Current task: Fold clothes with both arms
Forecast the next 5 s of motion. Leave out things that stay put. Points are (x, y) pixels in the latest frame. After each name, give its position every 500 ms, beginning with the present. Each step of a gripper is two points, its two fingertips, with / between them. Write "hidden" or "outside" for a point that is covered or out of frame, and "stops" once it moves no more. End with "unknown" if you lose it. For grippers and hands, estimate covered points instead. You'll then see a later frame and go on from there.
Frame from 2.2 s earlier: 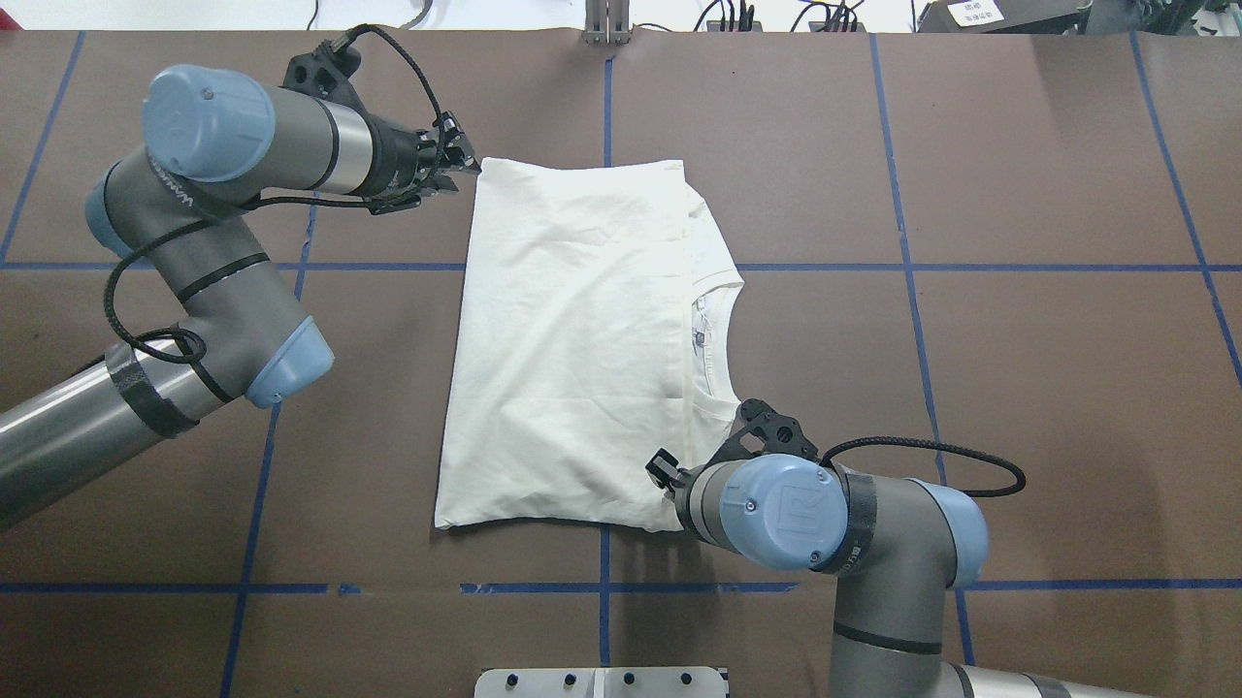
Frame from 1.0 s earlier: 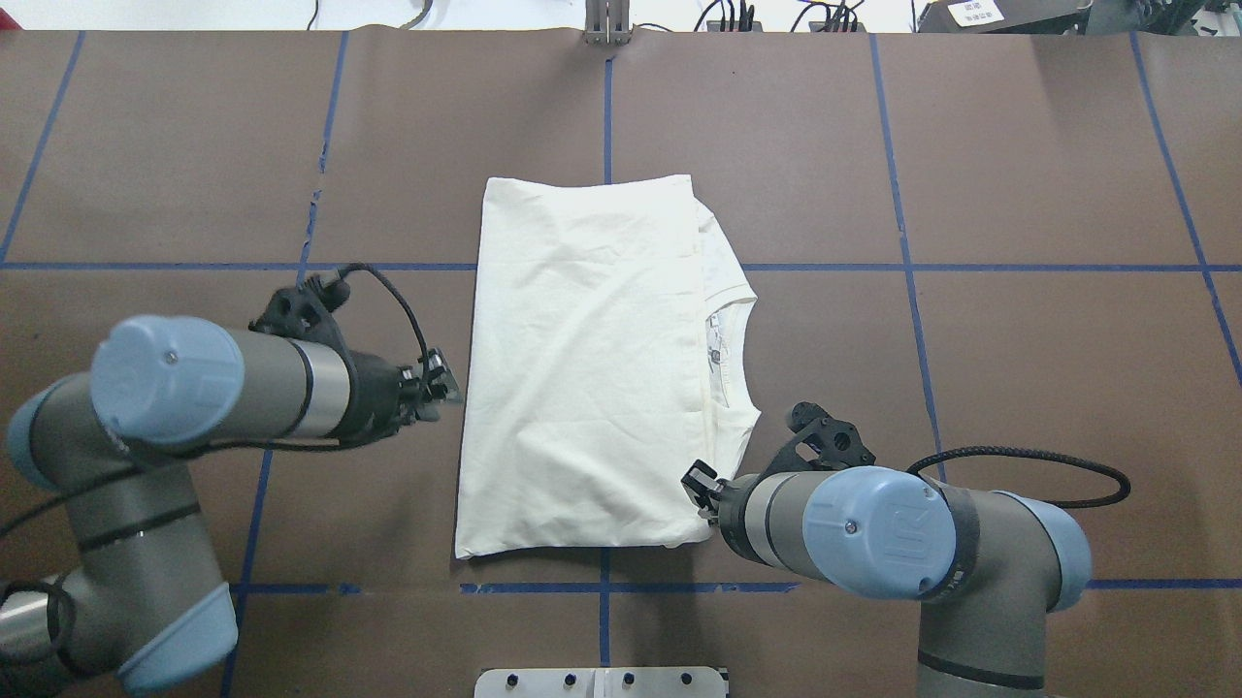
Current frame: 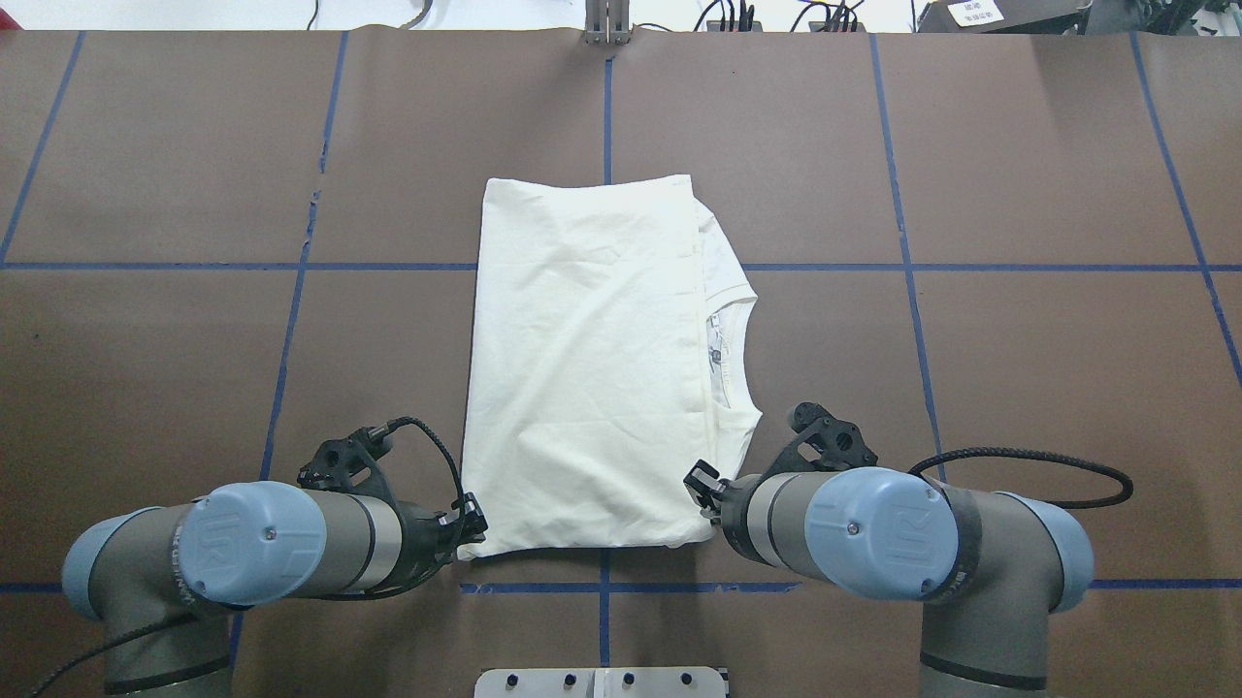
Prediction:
white T-shirt: (602, 366) (602, 366) (603, 366) (603, 366) (608, 385) (612, 403) (617, 396) (622, 354) (621, 332) (618, 319) (618, 315)
robot's left gripper: (453, 558)/(484, 539) (455, 570)/(483, 552) (454, 566)/(480, 549) (465, 558)/(477, 551) (469, 545)/(470, 544) (463, 575)/(464, 574) (469, 489)/(470, 488) (479, 363)/(480, 363) (493, 285)/(494, 285) (491, 255)/(494, 255) (469, 214)/(497, 207)
robot's right gripper: (709, 509)/(711, 511) (709, 508)/(711, 510) (710, 508)/(712, 511) (710, 508)/(712, 511) (709, 509)/(712, 511) (729, 544)/(732, 546) (740, 454)/(743, 456) (726, 315)/(729, 317) (703, 265)/(706, 267) (699, 254)/(701, 256) (704, 250)/(707, 252)

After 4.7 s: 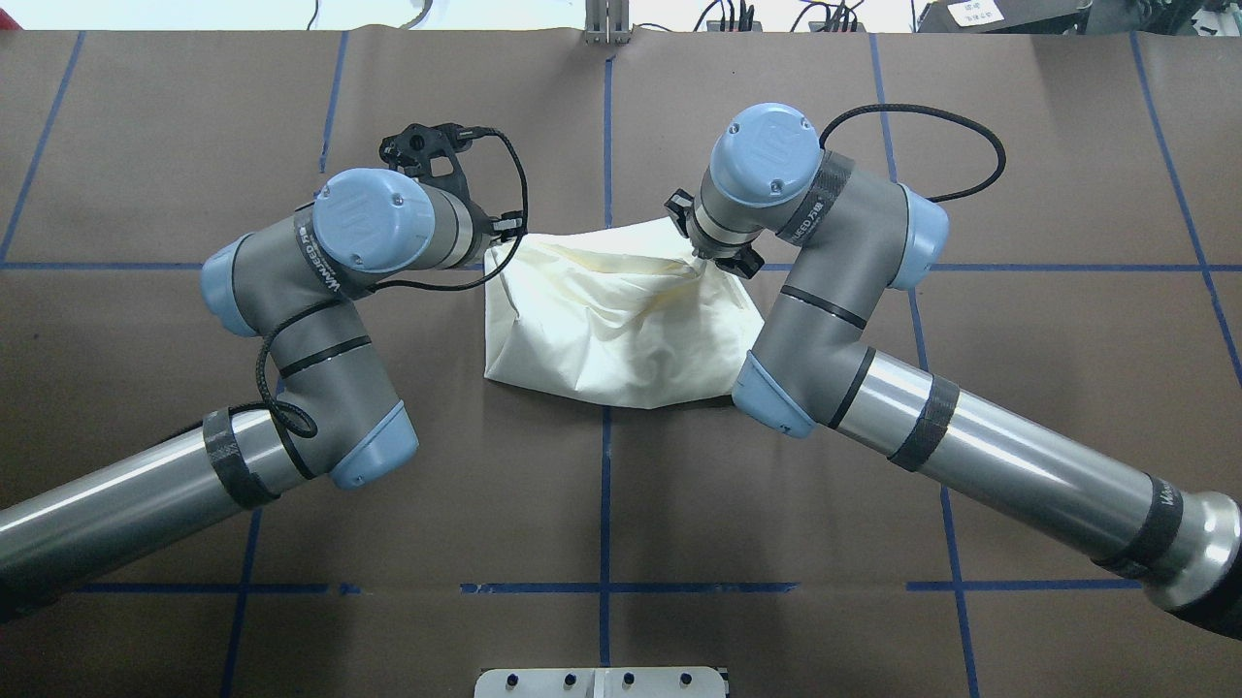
robot's left gripper: (491, 239)/(496, 238) (447, 224)/(475, 217) (469, 292)/(469, 292) (510, 330)/(510, 330) (515, 398)/(515, 398) (493, 435)/(493, 435) (532, 361)/(532, 361) (560, 378)/(560, 378) (511, 369)/(511, 369) (478, 352)/(479, 352) (435, 280)/(435, 280)
robot's right gripper: (701, 253)/(703, 255) (706, 249)/(709, 251) (707, 251)/(709, 253) (705, 250)/(708, 252) (706, 250)/(708, 252) (707, 250)/(709, 252) (717, 191)/(750, 215) (737, 147)/(796, 192) (739, 146)/(799, 192) (717, 175)/(778, 218) (672, 255)/(715, 285)

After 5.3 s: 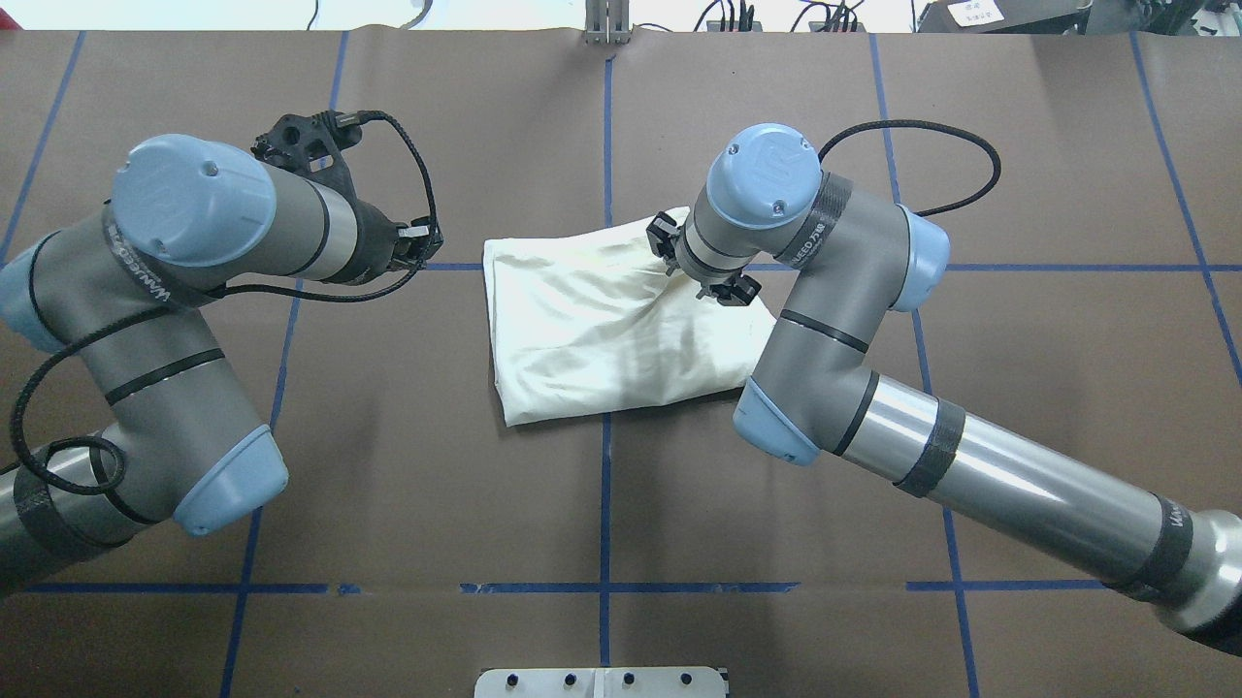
white T-shirt: (627, 320) (627, 320) (627, 320) (627, 320) (627, 320) (640, 304) (649, 293) stops
robot's right gripper: (674, 269)/(701, 290) (694, 236)/(717, 265) (687, 222)/(716, 265) (678, 231)/(700, 263) (689, 239)/(691, 241) (693, 218)/(695, 221) (717, 187)/(737, 203) (689, 198)/(745, 243) (696, 258)/(717, 272) (702, 225)/(702, 225) (737, 140)/(737, 140)

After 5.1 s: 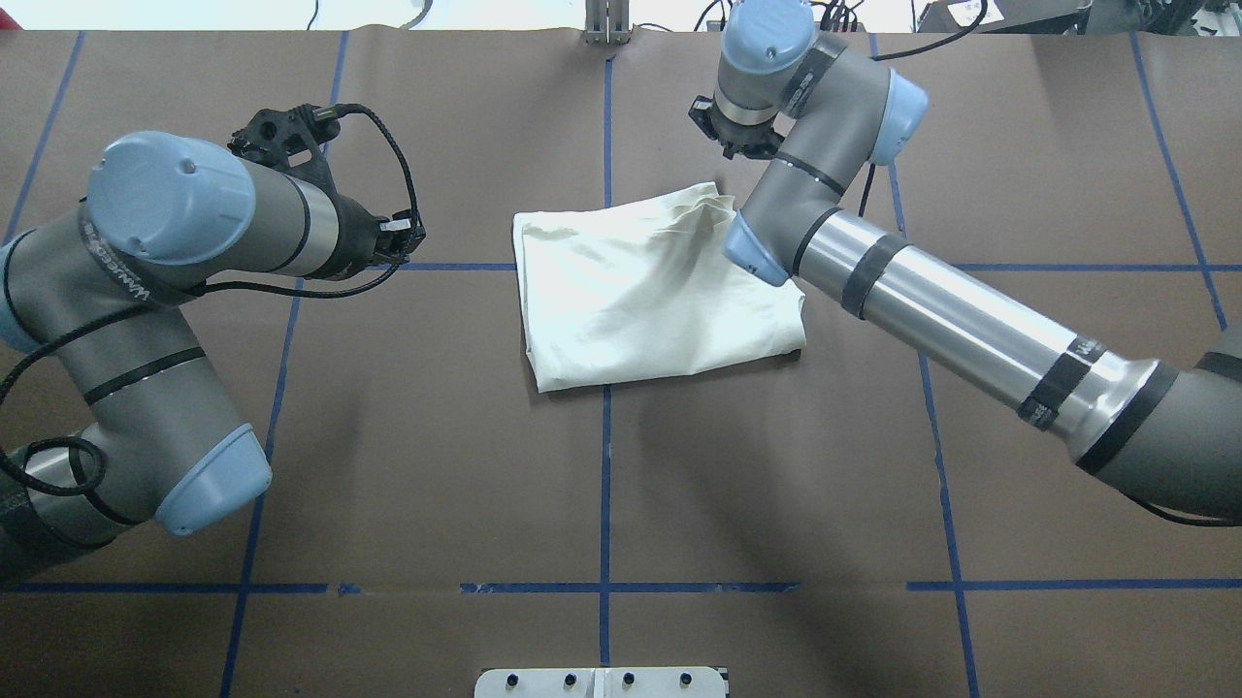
robot's left gripper: (410, 255)/(410, 254) (514, 237)/(514, 237) (623, 233)/(624, 232) (632, 258)/(632, 258) (628, 253)/(629, 252) (584, 169)/(584, 169) (499, 131)/(499, 131) (256, 113)/(257, 113) outside outside outside
robot's right gripper: (744, 130)/(744, 130) (848, 101)/(848, 101) (935, 113)/(935, 113) (936, 124)/(936, 124) (926, 135)/(926, 135) (918, 150)/(918, 150) (963, 134)/(963, 134) (1123, 105)/(1123, 105) outside outside outside

